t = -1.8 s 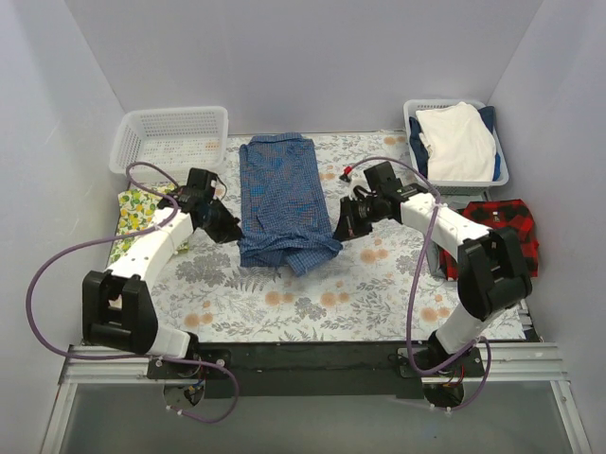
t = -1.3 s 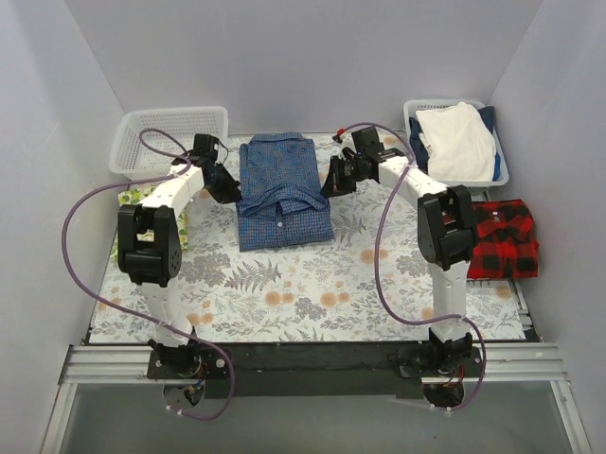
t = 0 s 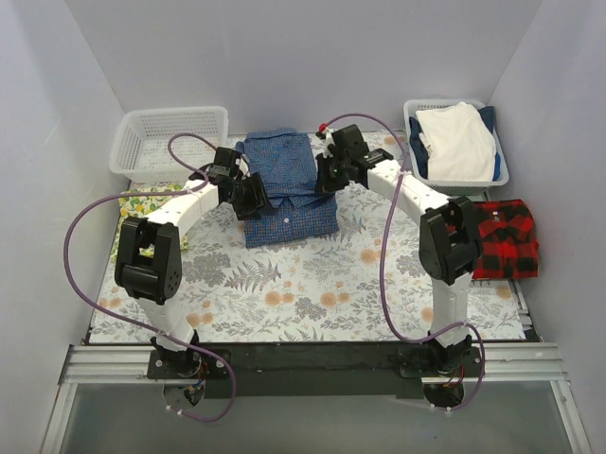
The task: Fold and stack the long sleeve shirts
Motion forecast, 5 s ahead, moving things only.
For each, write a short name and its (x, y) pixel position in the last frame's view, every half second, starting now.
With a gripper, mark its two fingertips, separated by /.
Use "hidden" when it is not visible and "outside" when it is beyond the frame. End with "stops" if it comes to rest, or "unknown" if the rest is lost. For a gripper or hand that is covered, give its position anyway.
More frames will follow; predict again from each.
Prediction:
blue checked long sleeve shirt: (286, 189) (286, 189) (286, 189) (286, 189) (279, 195) (276, 215) (276, 228) (279, 229) (304, 239) (320, 251) (320, 251)
robot's left gripper: (261, 217)/(273, 211) (264, 217)/(271, 214) (264, 180)/(274, 176) (253, 191)/(269, 183) (246, 208)/(263, 199) (233, 212)/(252, 202) (233, 231)/(252, 222) (234, 249)/(254, 239) (231, 247)/(255, 235) (232, 244)/(256, 233) (234, 248)/(258, 237)
robot's right gripper: (318, 190)/(318, 190) (322, 207)/(322, 207) (310, 178)/(313, 177) (320, 201)/(329, 199) (313, 237)/(318, 235) (285, 276)/(290, 270) (322, 201)/(329, 199) (321, 202)/(325, 201) (356, 240)/(361, 239) (342, 215)/(358, 213) (312, 231)/(331, 227)

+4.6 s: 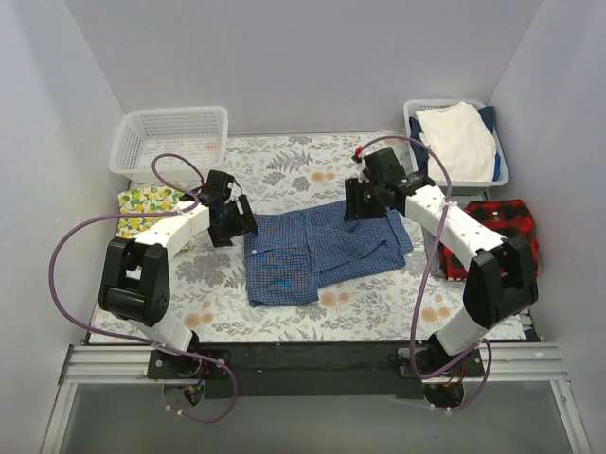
blue checked long sleeve shirt: (320, 251) (320, 251) (320, 251) (320, 251) (320, 249) (320, 248) (320, 248) (317, 247) (310, 246) (293, 242) (289, 235)
robot's left gripper: (232, 243)/(256, 233) (235, 248)/(258, 237) (233, 251)/(256, 240) (232, 251)/(255, 239) (234, 257)/(256, 244) (239, 252)/(261, 237) (246, 257)/(262, 245) (252, 251)/(254, 249) (243, 243)/(246, 241) (236, 225)/(239, 224) (232, 215)/(236, 214)
robot's right gripper: (346, 220)/(360, 218) (313, 231)/(333, 227) (301, 224)/(318, 221) (302, 220)/(302, 220) (295, 203)/(295, 203) (300, 211)/(300, 211) (303, 209)/(313, 207) (308, 217)/(316, 213) (301, 237)/(301, 237) (289, 240)/(289, 240) (338, 222)/(346, 220)

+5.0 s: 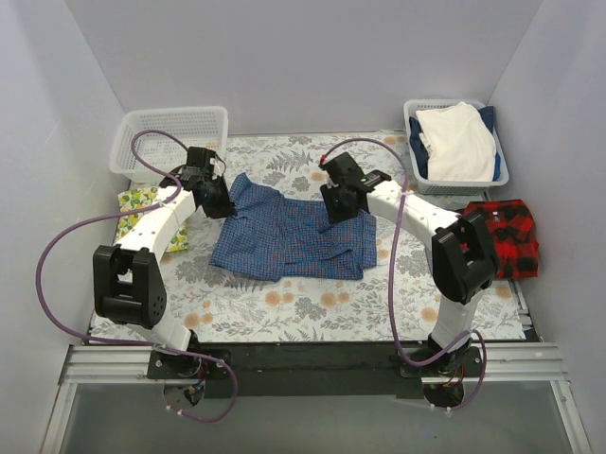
blue checked long sleeve shirt: (289, 235) (288, 234) (285, 232) (287, 229) (298, 230) (311, 233) (317, 233) (318, 233) (318, 232) (324, 233) (345, 245)
robot's left gripper: (233, 214)/(236, 213) (230, 213)/(233, 212) (226, 205)/(229, 204) (241, 199)/(245, 198) (272, 202)/(277, 201) (302, 207)/(307, 206) (327, 215)/(348, 214) (268, 194)/(292, 187) (252, 204)/(276, 197) (251, 202)/(274, 195) (255, 209)/(278, 202)
robot's right gripper: (330, 222)/(337, 220) (360, 231)/(369, 230) (354, 242)/(363, 241) (345, 245)/(358, 242) (341, 245)/(354, 242) (348, 232)/(365, 230) (369, 228)/(387, 228) (334, 224)/(354, 224) (326, 226)/(326, 226) (329, 203)/(329, 203) (358, 233)/(358, 233)

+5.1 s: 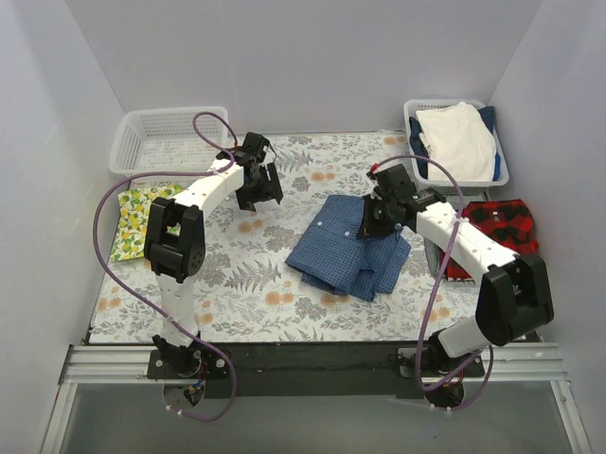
blue checked long sleeve shirt: (348, 248) (360, 260) (364, 264) (364, 264) (365, 265) (365, 265) (359, 258) (356, 254) (330, 253) (320, 253) (320, 253)
robot's left gripper: (255, 209)/(278, 203) (284, 212)/(305, 210) (313, 224)/(333, 229) (327, 242)/(346, 260) (331, 252)/(349, 272) (320, 270)/(337, 286) (295, 227)/(316, 231) (283, 214)/(305, 214) (273, 188)/(298, 186) (280, 222)/(302, 219) (290, 261)/(311, 261)
robot's right gripper: (360, 235)/(360, 235) (383, 267)/(383, 267) (383, 269)/(392, 271) (393, 246)/(403, 248) (385, 250)/(388, 251) (387, 255)/(388, 255) (379, 245)/(383, 246) (391, 250)/(393, 250) (354, 267)/(356, 267) (370, 244)/(377, 242) (374, 245)/(384, 242)

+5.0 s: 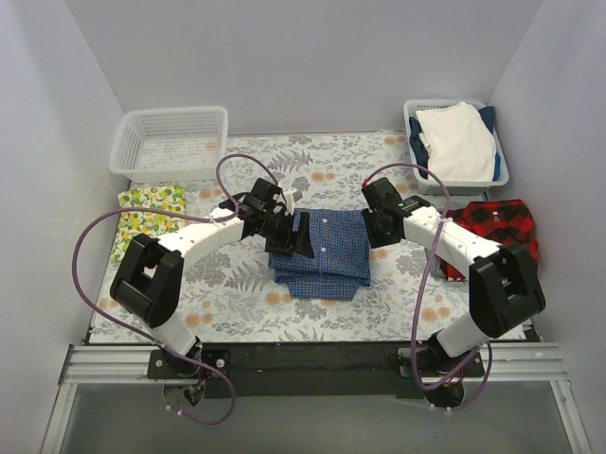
blue checked long sleeve shirt: (320, 253) (318, 251) (312, 246) (301, 226) (305, 219) (305, 219) (302, 213) (301, 210) (306, 211) (300, 222) (272, 223)
robot's left gripper: (293, 255)/(313, 255) (280, 270)/(303, 269) (265, 248)/(288, 244) (269, 203)/(290, 198) (275, 197)/(296, 192) (264, 189)/(287, 183) (245, 166)/(269, 157) (236, 170)/(260, 159) (222, 168)/(245, 155) (215, 169)/(237, 154) (192, 170)/(213, 152)
robot's right gripper: (375, 245)/(383, 243) (359, 248)/(376, 245) (361, 248)/(378, 243) (349, 258)/(362, 242) (316, 274)/(322, 254) (297, 262)/(303, 237) (284, 250)/(291, 229) (285, 240)/(285, 240) (299, 231)/(299, 231) (288, 226)/(288, 226) (260, 208)/(260, 208)

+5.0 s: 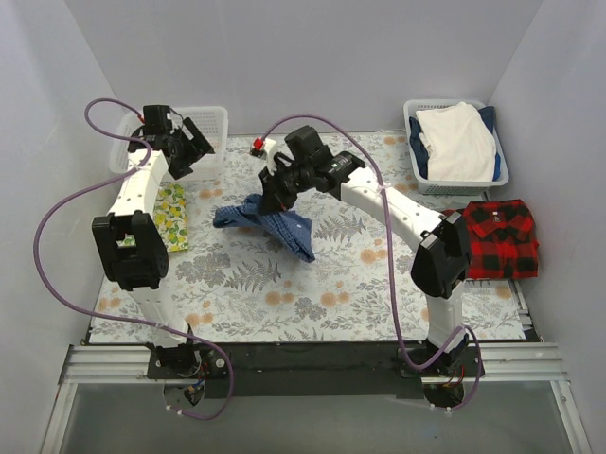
blue checked long sleeve shirt: (271, 223) (290, 223) (314, 213) (322, 206) (322, 206) (323, 206) (326, 203) (325, 205) (321, 208) stops
robot's left gripper: (194, 170)/(214, 152) (190, 171)/(211, 153) (200, 179)/(220, 161) (243, 190)/(266, 179) (259, 218)/(281, 206) (277, 210)/(292, 198) (295, 192)/(296, 191) (279, 199)/(296, 190) (259, 210)/(282, 201) (298, 209)/(320, 205) (289, 215)/(313, 212)
robot's right gripper: (261, 210)/(261, 210) (318, 218)/(318, 218) (341, 196)/(341, 196) (357, 183)/(370, 185) (328, 205)/(342, 204) (336, 216)/(350, 216) (340, 219)/(354, 220) (342, 213)/(356, 214) (352, 219)/(364, 220) (354, 202)/(372, 204) (354, 197)/(377, 202)

